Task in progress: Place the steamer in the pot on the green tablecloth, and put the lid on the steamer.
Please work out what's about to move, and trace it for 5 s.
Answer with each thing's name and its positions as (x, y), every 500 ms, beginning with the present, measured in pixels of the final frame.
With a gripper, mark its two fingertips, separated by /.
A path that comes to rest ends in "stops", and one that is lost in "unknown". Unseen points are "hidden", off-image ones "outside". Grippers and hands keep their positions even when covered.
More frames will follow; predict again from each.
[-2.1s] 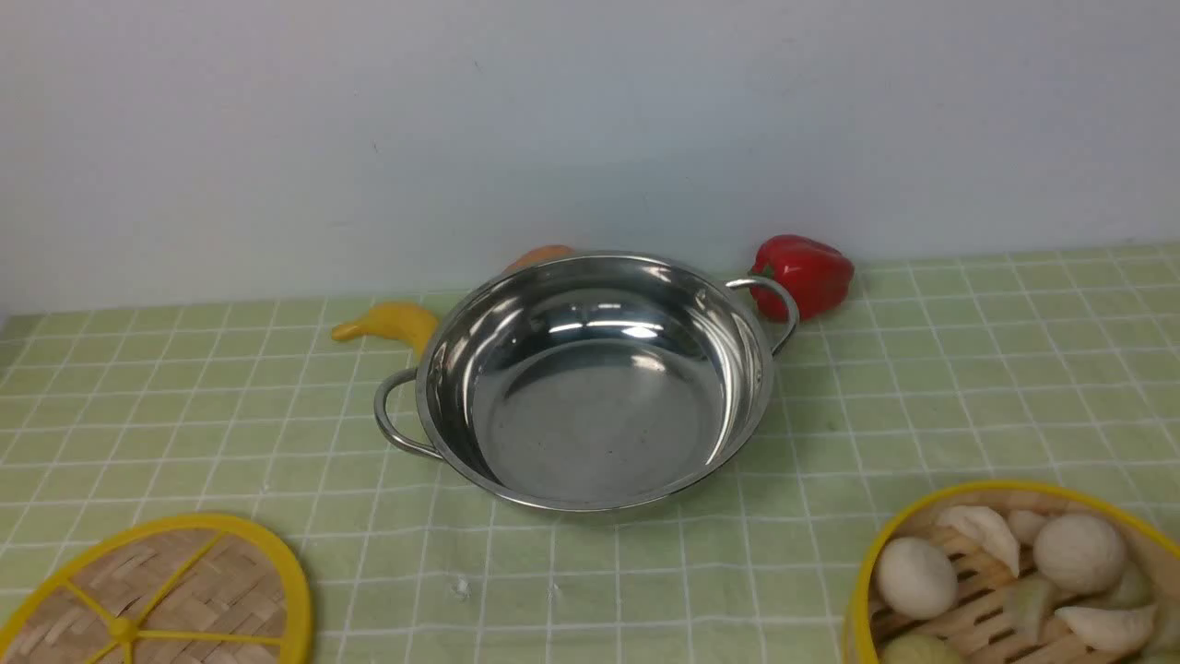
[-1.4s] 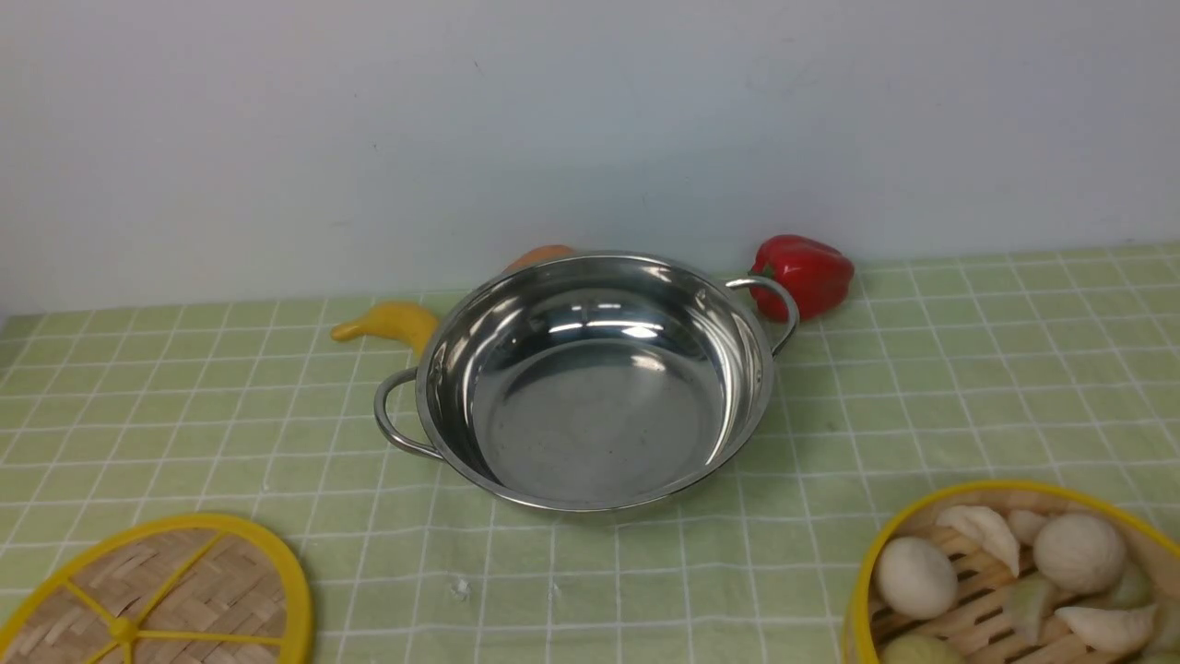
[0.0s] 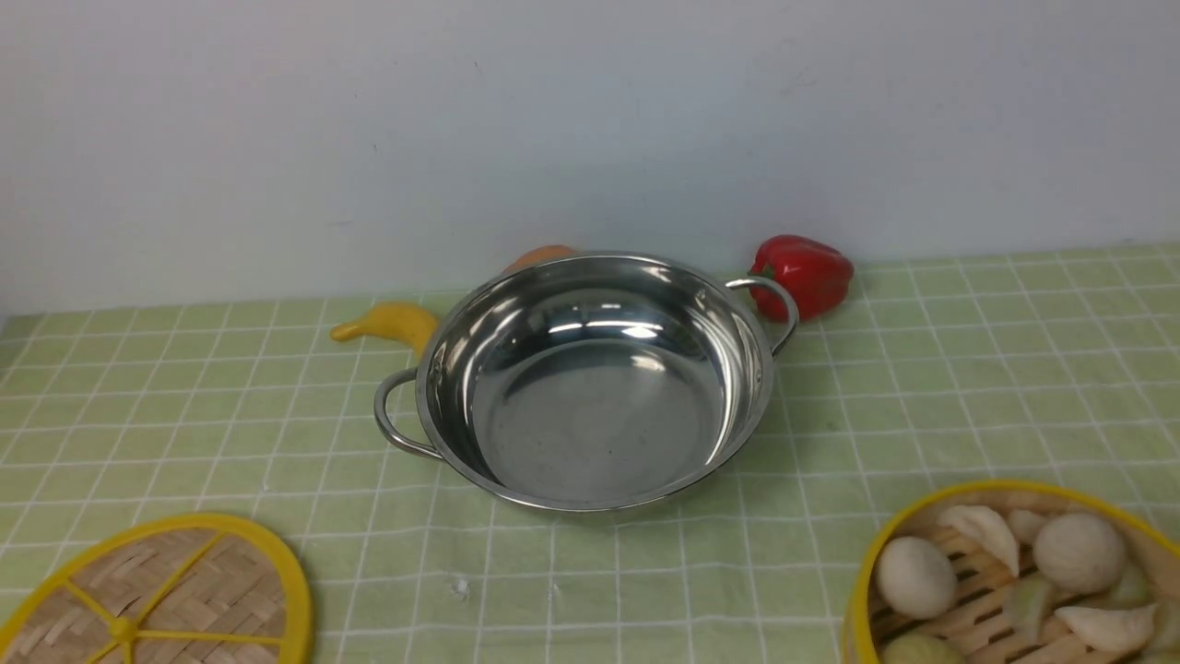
bamboo steamer basket: (1025, 616) (1025, 616) (1025, 616) (1026, 615) (1029, 593) (993, 470) (769, 238) (617, 329) (607, 376) (601, 383) (598, 386)
robot's right gripper: outside outside outside outside outside (985, 587)/(990, 575) (750, 377)/(752, 365) (619, 452)/(619, 442) (625, 487)/(624, 477) (616, 496)/(614, 431) (600, 401)/(614, 321)

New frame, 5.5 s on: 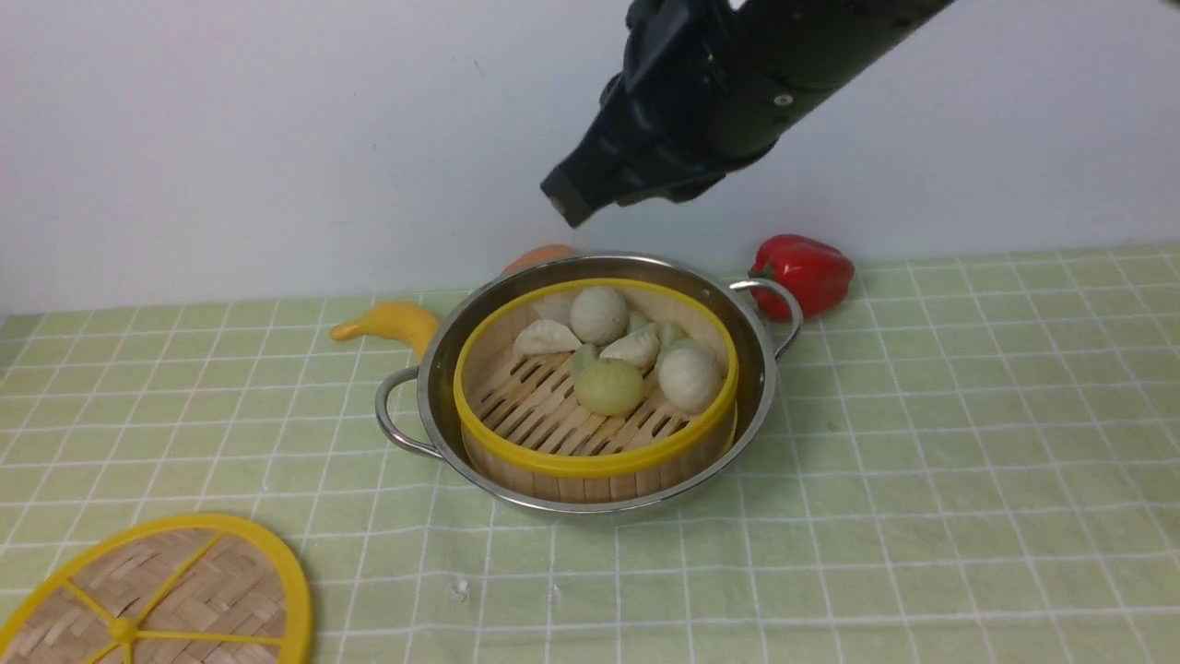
robot's left gripper: outside outside outside outside outside outside (39, 662)/(85, 653) (39, 582)/(81, 568) outside (70, 630)/(114, 622) (119, 624)/(159, 618)
robot's right gripper: (627, 174)/(627, 174) (710, 146)/(713, 144) outside outside outside outside stops

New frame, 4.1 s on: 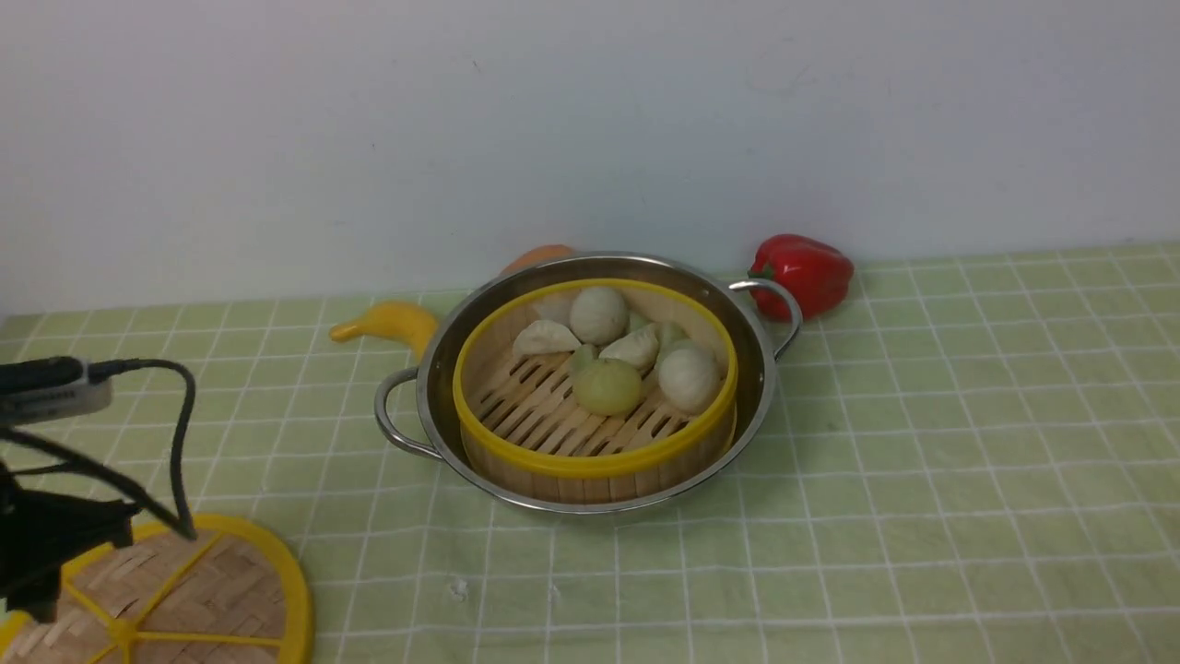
yellow-rimmed woven lid: (140, 636) (144, 636) (147, 645) (141, 658) (190, 574) (280, 427) (389, 313) (544, 334) (573, 349) (583, 347) (588, 359)
robot's left gripper: outside/(28, 611) (90, 622)/(132, 614) (118, 630)/(157, 624) (105, 651)/(127, 647) (105, 569)/(126, 566) (139, 397)/(159, 398) (376, 227)/(392, 231) (538, 283)/(551, 291) (564, 302)/(575, 312) (579, 288)/(590, 298) (592, 304)/(602, 314)

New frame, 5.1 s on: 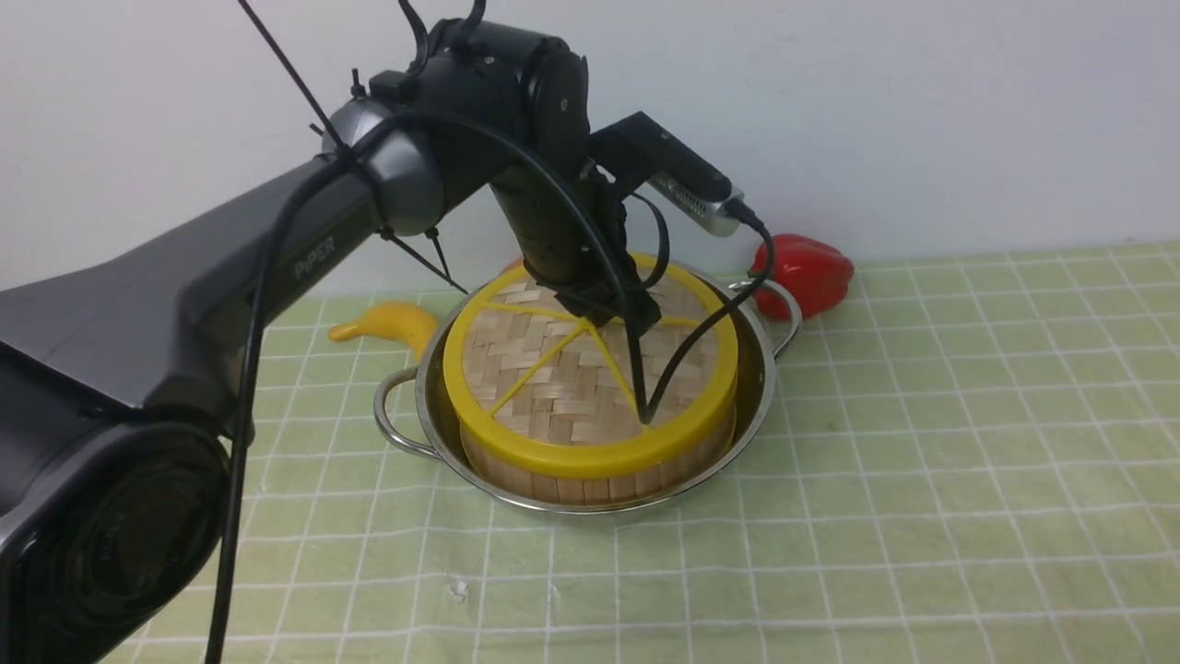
robot's left gripper: (593, 303)/(603, 313) (597, 291)/(607, 301) (598, 305)/(608, 314) (600, 301)/(611, 311) (583, 303)/(594, 312) (602, 304)/(612, 313) (607, 309)/(617, 318) (599, 307)/(609, 316) (599, 307)/(609, 316) (541, 156)/(595, 193) outside

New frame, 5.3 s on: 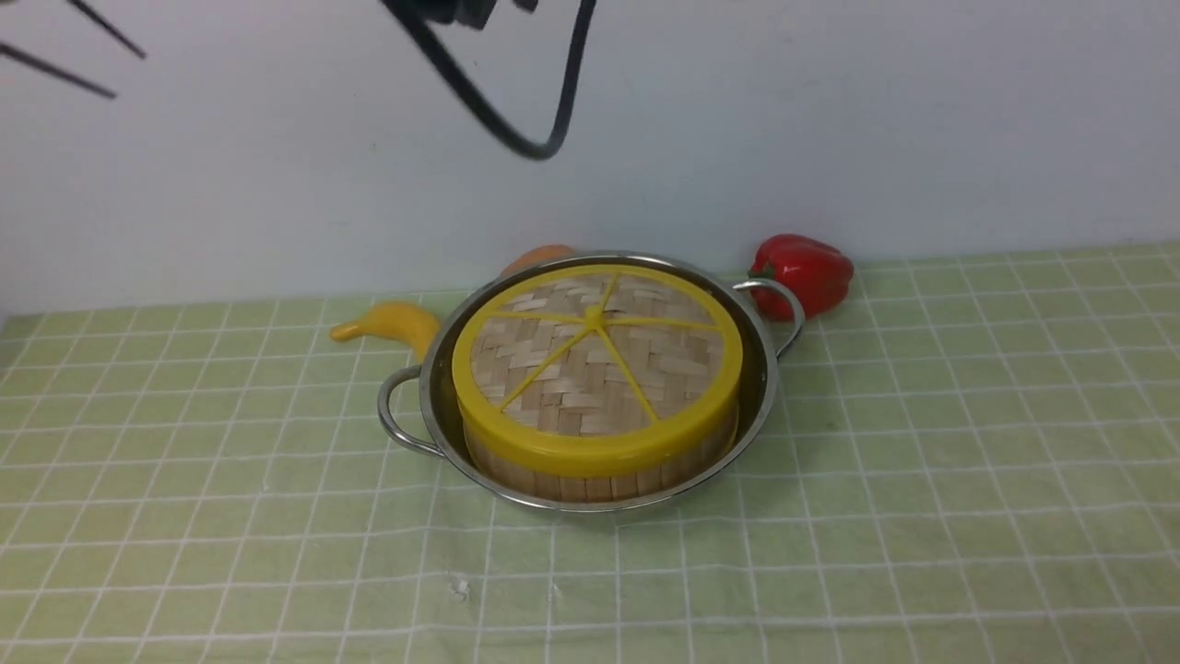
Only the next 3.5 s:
robot's left gripper: outside/(471, 4) (147, 275)/(192, 292) outside/(44, 642) outside stops

